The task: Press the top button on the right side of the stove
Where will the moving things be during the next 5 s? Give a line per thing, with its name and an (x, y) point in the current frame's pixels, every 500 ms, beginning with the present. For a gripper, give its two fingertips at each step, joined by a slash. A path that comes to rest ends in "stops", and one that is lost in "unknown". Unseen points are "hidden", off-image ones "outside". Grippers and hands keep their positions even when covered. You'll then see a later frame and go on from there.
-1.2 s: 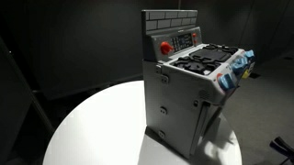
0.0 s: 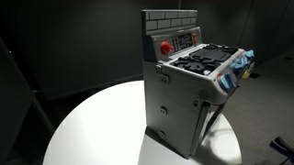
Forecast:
black robot gripper: outside (260, 32)/(272, 27) (244, 31)/(257, 27) (231, 31)/(245, 27) (225, 31)/(239, 28) (219, 32)/(233, 29) (210, 33)/(224, 31) (203, 35)/(216, 33) (198, 36)/(211, 35) (196, 36)/(209, 36) (204, 37)/(218, 36)

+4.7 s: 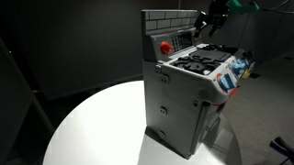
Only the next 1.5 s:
black robot gripper: (196, 37)/(210, 36) (210, 37)/(225, 37) (232, 40)/(246, 38) (247, 41)/(261, 39)

